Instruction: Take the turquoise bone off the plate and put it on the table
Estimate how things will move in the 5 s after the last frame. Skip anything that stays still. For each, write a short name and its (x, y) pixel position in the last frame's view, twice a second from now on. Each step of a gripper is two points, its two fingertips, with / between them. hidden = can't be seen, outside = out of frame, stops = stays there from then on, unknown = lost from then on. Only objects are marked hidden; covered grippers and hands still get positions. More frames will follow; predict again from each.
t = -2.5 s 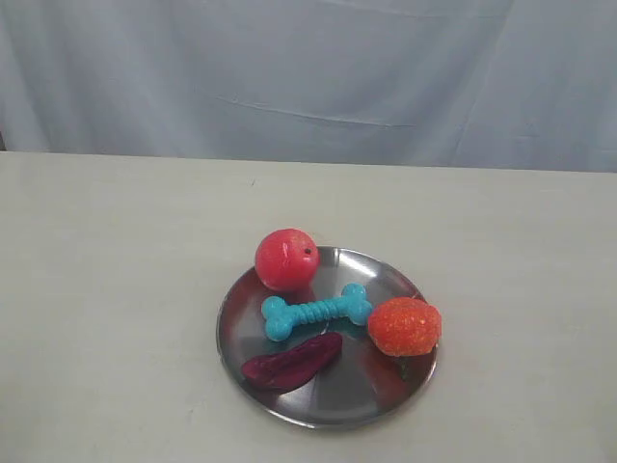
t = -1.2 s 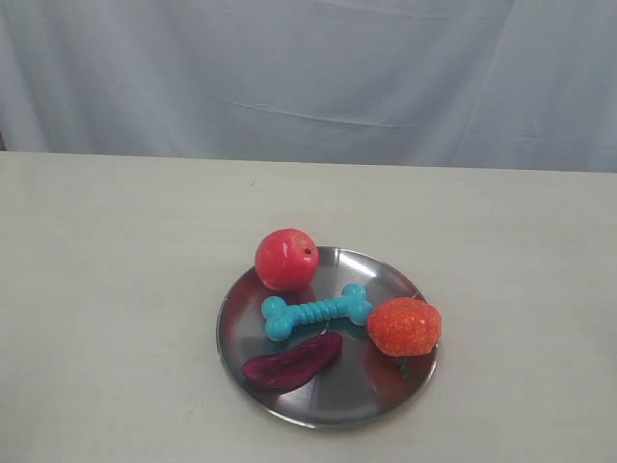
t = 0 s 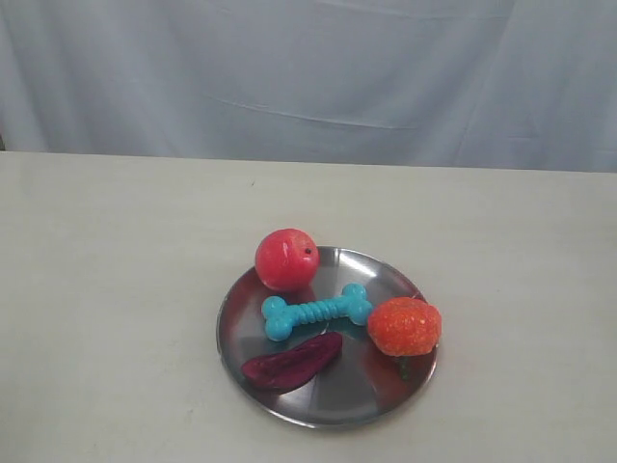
red toy apple: (286, 259) (286, 259) (286, 259) (286, 259) (286, 259) (286, 259) (288, 262) (288, 262) (298, 255) stops
robot's right gripper: outside outside (463, 89)/(463, 89) (329, 226)/(329, 226) (303, 301)/(307, 275) (316, 316)/(319, 290) (320, 327)/(323, 302) (321, 326)/(324, 301) (330, 321)/(334, 296) (329, 310)/(333, 285) (325, 324)/(331, 293)

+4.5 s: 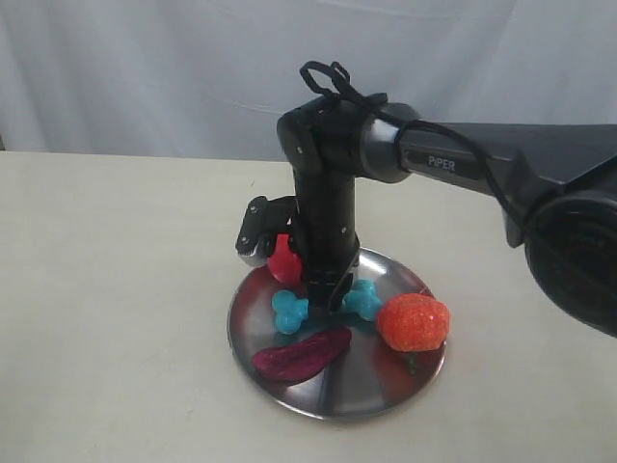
turquoise toy bone: (326, 306) (326, 306) (327, 306) (328, 306) (322, 241) (426, 153) (548, 134) (567, 226) (513, 305) (488, 311) (488, 311)
red toy apple: (297, 255) (298, 256) (302, 254) (306, 252) stops
orange-red toy strawberry: (413, 322) (413, 322) (412, 329) (411, 337) stops
robot's right gripper: (329, 310)/(333, 285) (325, 324)/(331, 293) (318, 321)/(324, 288) (322, 316)/(326, 297) (314, 253)/(322, 233) (387, 134)/(409, 122) (556, 100)/(585, 97) (555, 216)/(582, 218) (478, 301)/(501, 302) (475, 298)/(497, 298) (468, 295)/(503, 295)

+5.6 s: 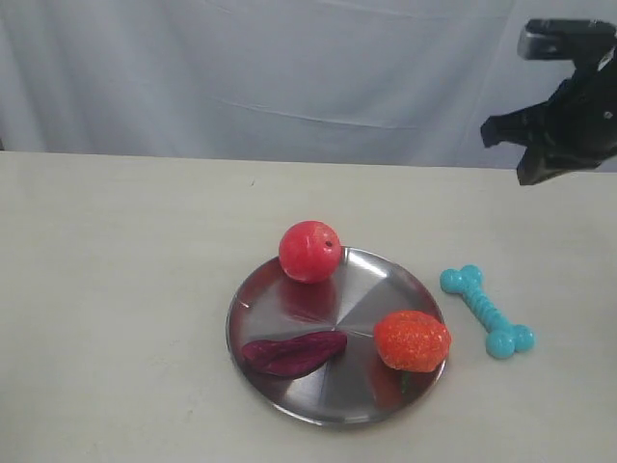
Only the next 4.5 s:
robot's right gripper: (523, 178)/(523, 178) outside outside outside outside outside outside outside stops

